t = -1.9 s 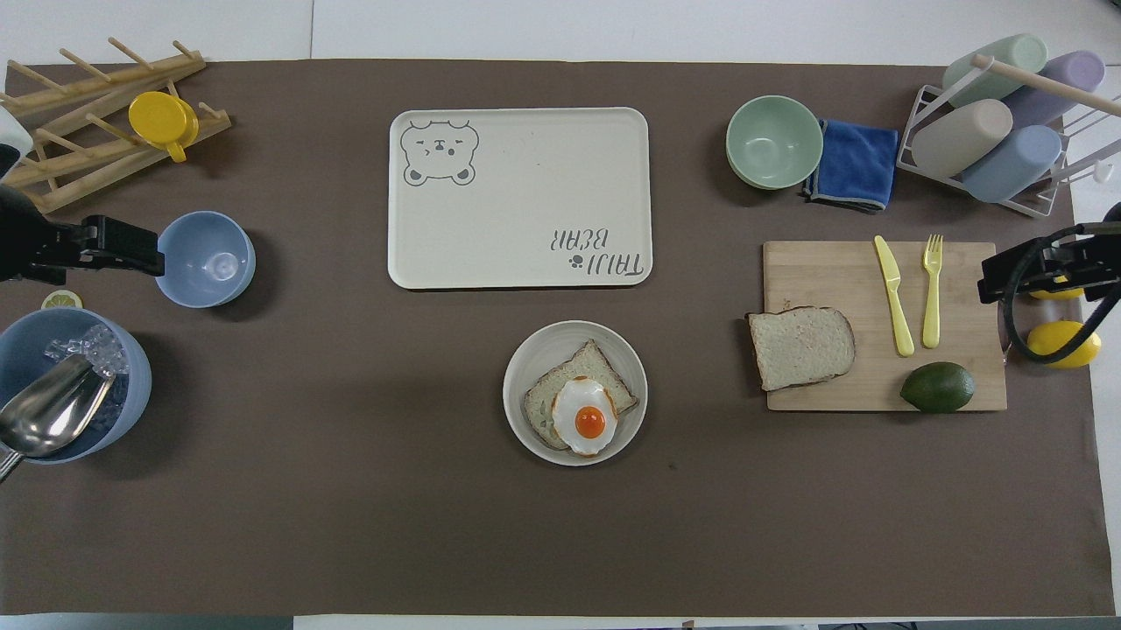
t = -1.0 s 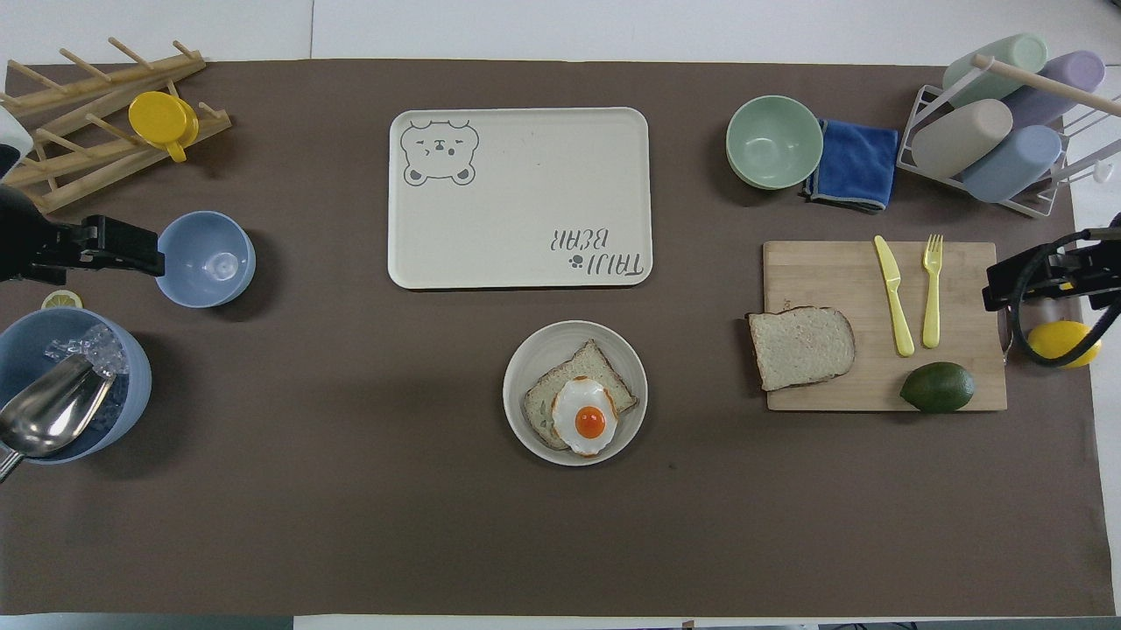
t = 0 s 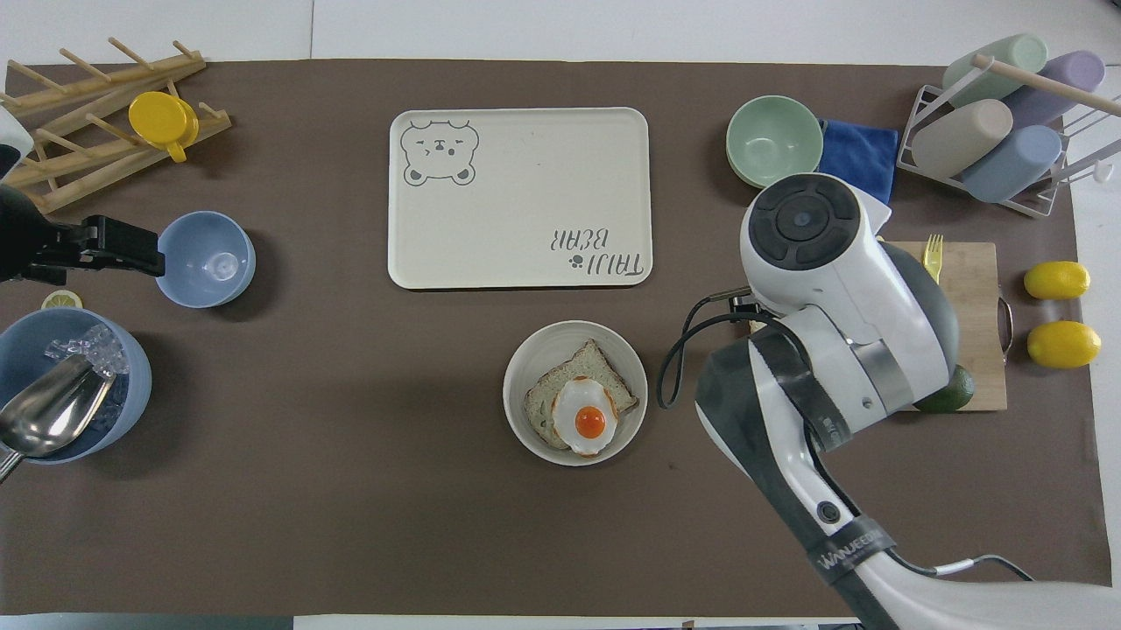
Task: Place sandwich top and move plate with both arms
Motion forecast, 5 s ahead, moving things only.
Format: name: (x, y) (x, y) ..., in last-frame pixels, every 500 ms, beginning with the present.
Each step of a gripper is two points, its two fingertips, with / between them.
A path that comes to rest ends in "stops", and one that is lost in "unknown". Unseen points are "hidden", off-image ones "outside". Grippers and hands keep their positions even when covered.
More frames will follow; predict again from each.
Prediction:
robot's left gripper: (155, 263)/(61, 272) (155, 263)/(61, 272) (152, 263)/(58, 273) (152, 263)/(59, 273) (152, 263)/(59, 273) (152, 263)/(59, 273) (153, 264)/(60, 275) (137, 262)/(44, 275) stops
robot's right gripper: (834, 297)/(758, 311) (775, 314)/(712, 331) (790, 331)/(730, 347) (792, 351)/(743, 362) (789, 357)/(759, 364) (788, 350)/(778, 352) (817, 347)/(807, 349) (703, 381)/(695, 382) (627, 402)/(619, 403) (621, 405)/(613, 406) (606, 408)/(598, 408)

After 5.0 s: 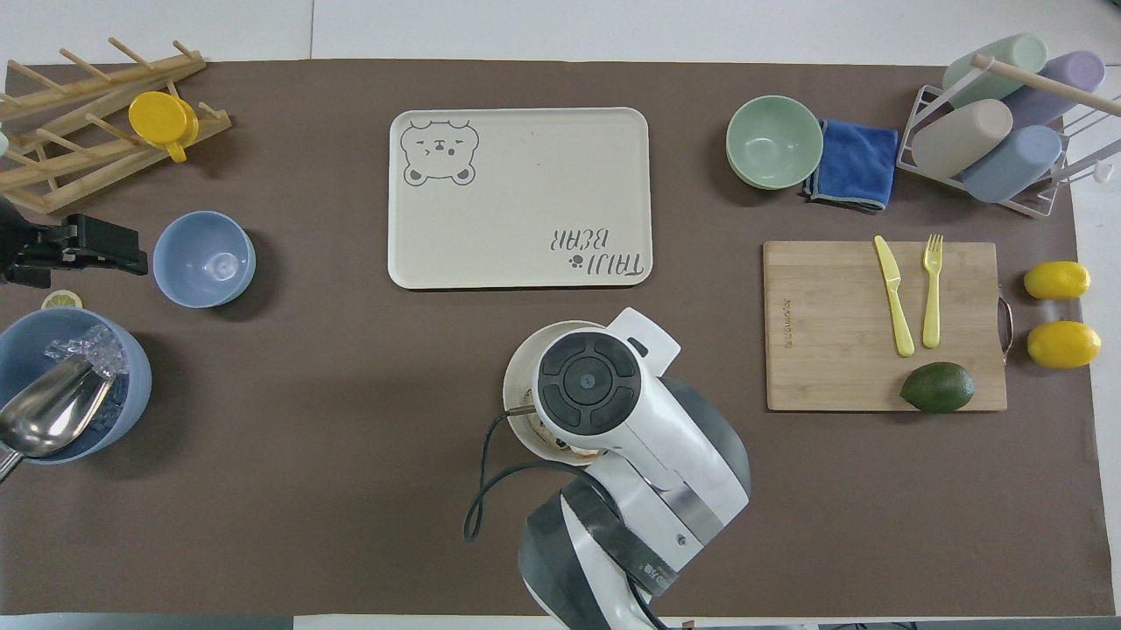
robot's left gripper: (137, 262)/(45, 275) (141, 263)/(49, 276) (141, 261)/(49, 274) (207, 269)/(123, 279) (402, 326)/(333, 332) (476, 370)/(413, 370) (505, 378)/(448, 378) (507, 380)/(451, 379) (514, 386)/(467, 385) (515, 389)/(485, 388) (511, 390)/(497, 389)
robot's right gripper: (606, 408)/(598, 408) (597, 414)/(580, 415) (590, 406)/(518, 408) (767, 355)/(686, 347) (968, 352)/(880, 338) (990, 308)/(898, 298) (1005, 295)/(913, 293) (1025, 291)/(934, 289) stops

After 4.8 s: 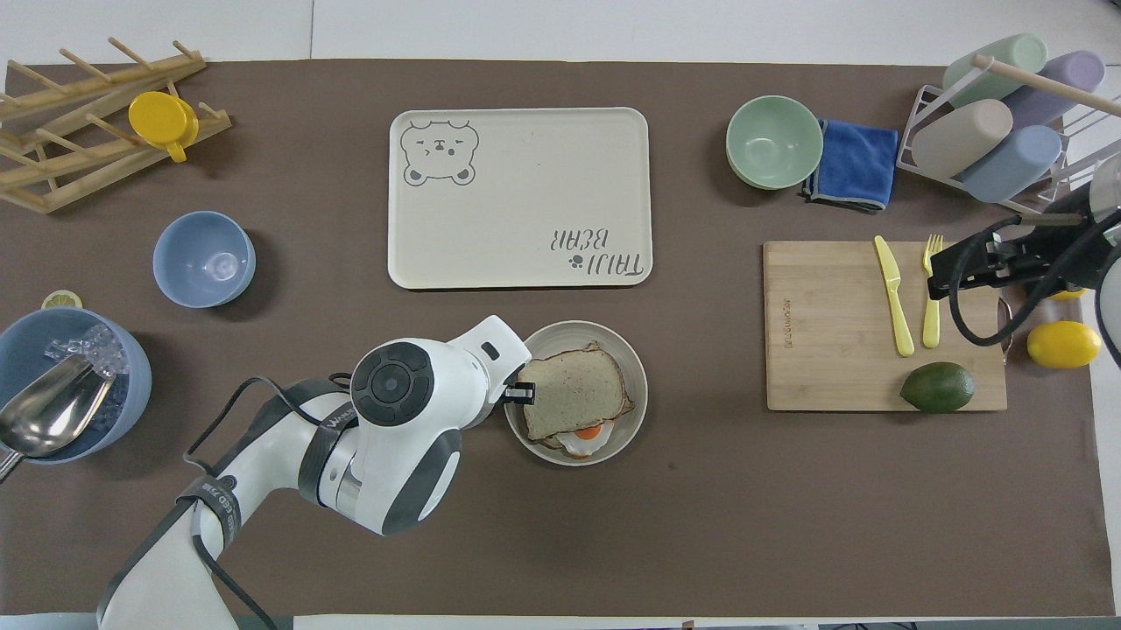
plain bread slice: (567, 390) (571, 392) (573, 391) (566, 367) (539, 309) (521, 229) (510, 190) (502, 181) stops
round white plate: (575, 392) (576, 395) (579, 392) (570, 369) (544, 314) (526, 235) (515, 196) (508, 184) stops
bread slice with fried egg: (580, 399) (580, 402) (582, 400) (575, 378) (551, 322) (535, 243) (524, 203) (517, 191) stops
robot's left gripper: (512, 389)/(491, 388) (511, 389)/(507, 389) (512, 389)/(509, 389) (506, 372)/(503, 372) (472, 319)/(469, 320) (453, 243)/(450, 244) (447, 204)/(444, 205) (444, 200)/(441, 201) (441, 189)/(405, 203) (356, 160)/(293, 180) (281, 189)/(202, 203)
robot's right gripper: (1027, 290)/(935, 289) (1041, 291)/(949, 288) (1051, 286)/(956, 285) (1053, 286)/(958, 285) (1056, 276)/(961, 277) (1074, 275)/(979, 274) stops

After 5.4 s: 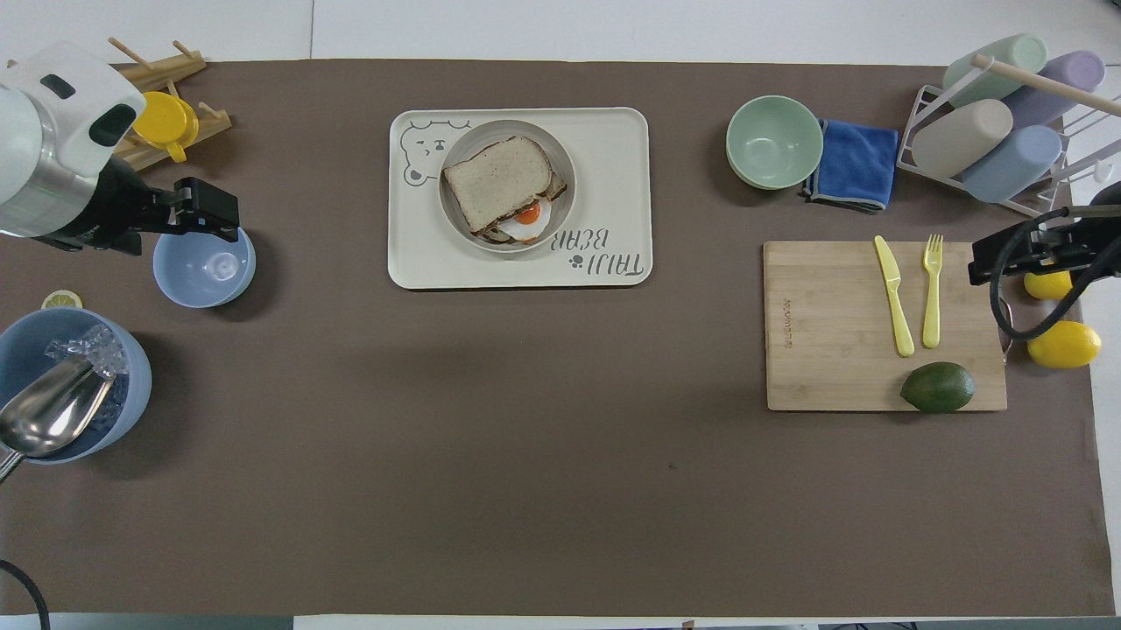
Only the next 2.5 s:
robot's left gripper: (229, 229)/(139, 242) (223, 242)/(132, 256) (188, 297)/(89, 309) (187, 286)/(90, 291) (184, 292)/(88, 301) (182, 293)/(86, 302)

